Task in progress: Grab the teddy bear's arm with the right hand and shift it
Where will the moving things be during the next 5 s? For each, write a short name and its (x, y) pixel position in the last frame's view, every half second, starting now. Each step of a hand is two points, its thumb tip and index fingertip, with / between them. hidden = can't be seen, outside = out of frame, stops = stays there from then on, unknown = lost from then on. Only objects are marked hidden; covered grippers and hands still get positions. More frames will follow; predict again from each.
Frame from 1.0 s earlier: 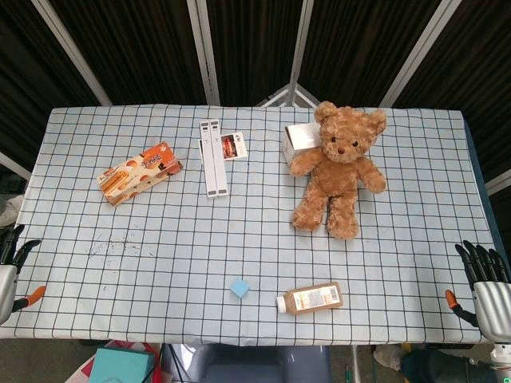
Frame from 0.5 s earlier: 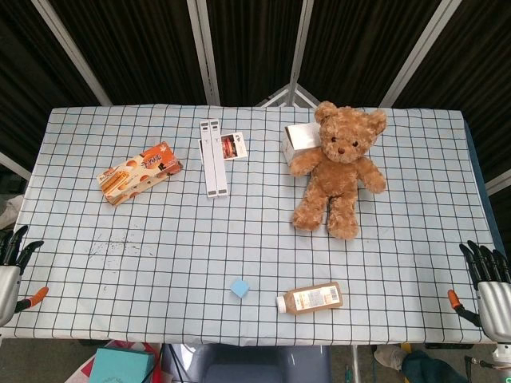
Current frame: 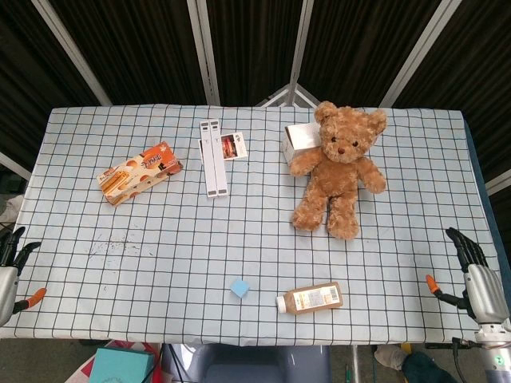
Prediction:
left robot hand: (45, 290)/(41, 243) (41, 286)/(34, 239) (40, 283)/(33, 237) (39, 282)/(32, 236) (41, 281)/(33, 236) stops
right robot hand: (427, 276)/(446, 230) (398, 228)/(418, 197) (382, 203)/(395, 175) (370, 190)/(380, 169) (367, 187)/(376, 171) (367, 185)/(375, 170) (366, 185)/(374, 170) (369, 184)/(375, 170) (370, 186)/(377, 173) (375, 184)/(383, 170) (381, 181)/(388, 168)

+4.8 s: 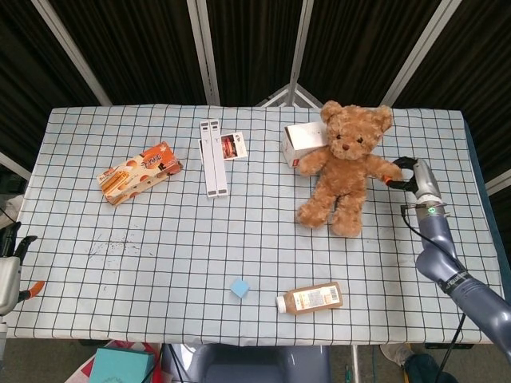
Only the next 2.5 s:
right robot hand: (384, 178)/(392, 164) (375, 187)/(382, 174) (372, 190)/(382, 176) (394, 202)/(415, 171) (421, 252)/(437, 210) (442, 293)/(454, 242)

